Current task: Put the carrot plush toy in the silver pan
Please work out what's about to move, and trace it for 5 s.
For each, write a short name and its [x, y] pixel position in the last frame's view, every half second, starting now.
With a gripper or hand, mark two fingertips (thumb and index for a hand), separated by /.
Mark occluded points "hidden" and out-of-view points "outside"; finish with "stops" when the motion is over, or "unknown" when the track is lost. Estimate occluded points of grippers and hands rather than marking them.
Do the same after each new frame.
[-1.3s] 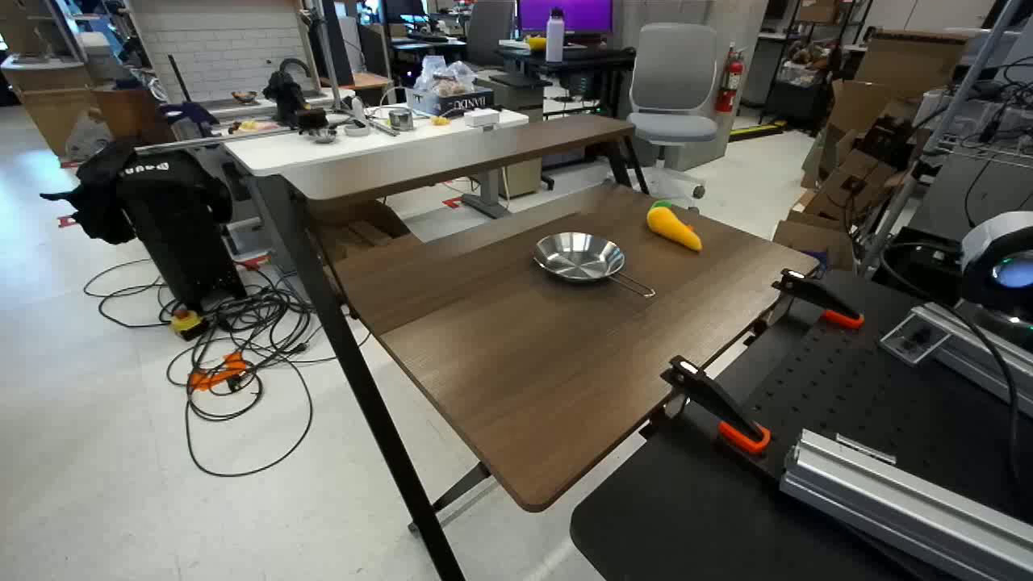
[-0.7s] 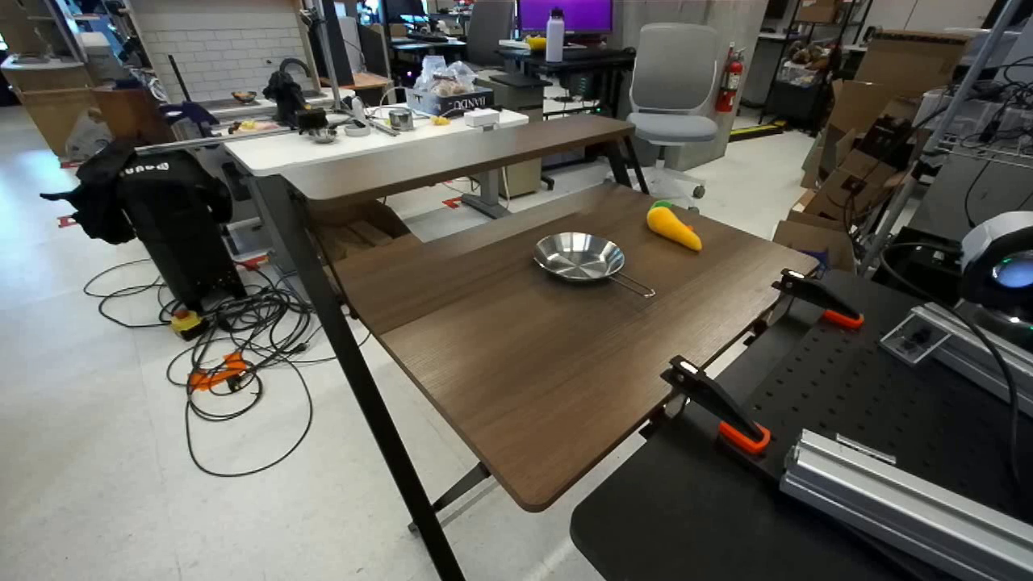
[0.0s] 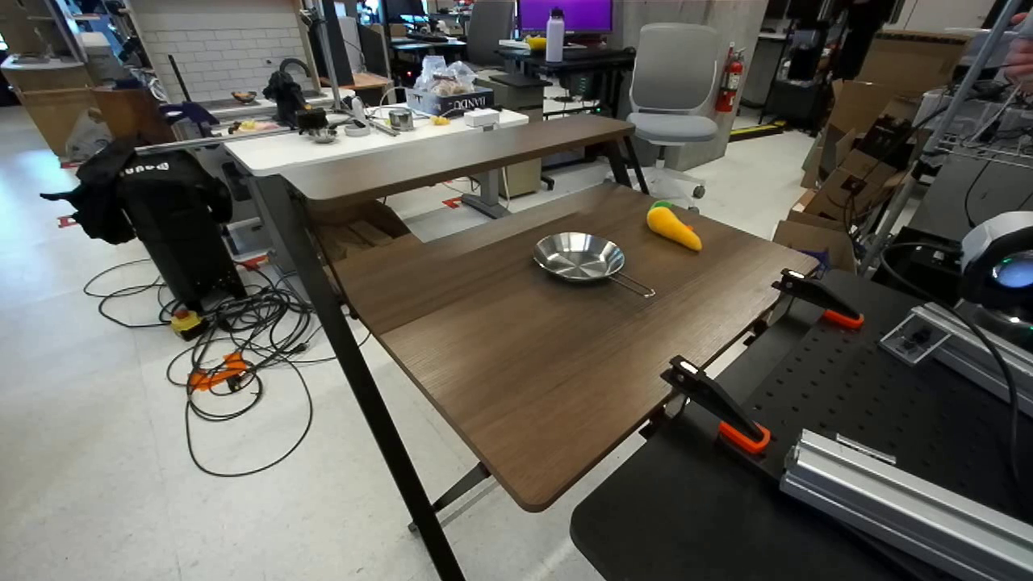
orange carrot plush toy: [673, 226] [673, 226] [673, 226] [673, 226] [673, 226] [673, 226] [673, 226] [671, 224] [659, 211] [633, 186] [605, 180]
human hand: [1022, 29]/[1009, 32] [973, 40]/[956, 47] [941, 61]/[922, 65] [916, 82]/[898, 82] [894, 103]/[876, 104] [878, 120]/[860, 122] [885, 123]/[866, 124] [897, 117]/[878, 117] [926, 74]/[906, 76] [952, 42]/[929, 47] [950, 44]/[926, 52]
gripper: [845, 75]/[802, 81] [806, 122]/[762, 130] [763, 144]/[720, 154] [748, 153]/[708, 165] [719, 174]/[681, 187] [698, 200]/[663, 215] [685, 217]/[660, 230] [668, 228]/[661, 232] [656, 215]/[652, 217] [628, 187]/[624, 189] [597, 179]/[593, 181]

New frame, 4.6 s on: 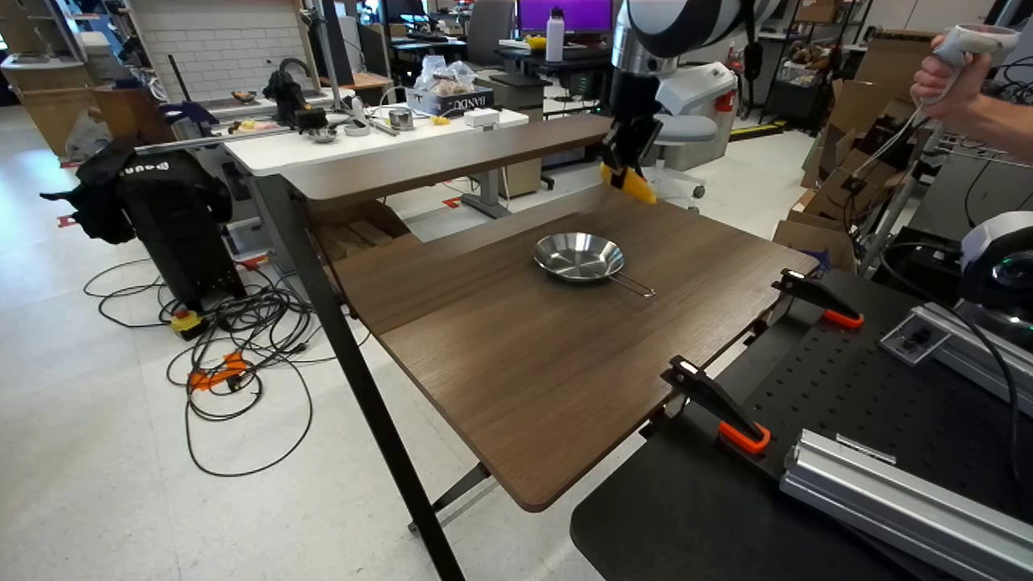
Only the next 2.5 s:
orange carrot plush toy: [628, 181] [599, 179] [589, 193] [581, 208] [575, 233] [570, 253]
human hand: [957, 35]/[935, 42] [948, 46]/[924, 54] [950, 53]/[924, 60] [952, 57]/[925, 61] [975, 37]/[950, 40] [993, 21]/[970, 23]
gripper: [622, 183]/[618, 185] [592, 181]/[588, 184] [577, 197]/[573, 200] [574, 210]/[569, 214] [585, 207]/[562, 225] [588, 190]/[556, 214]

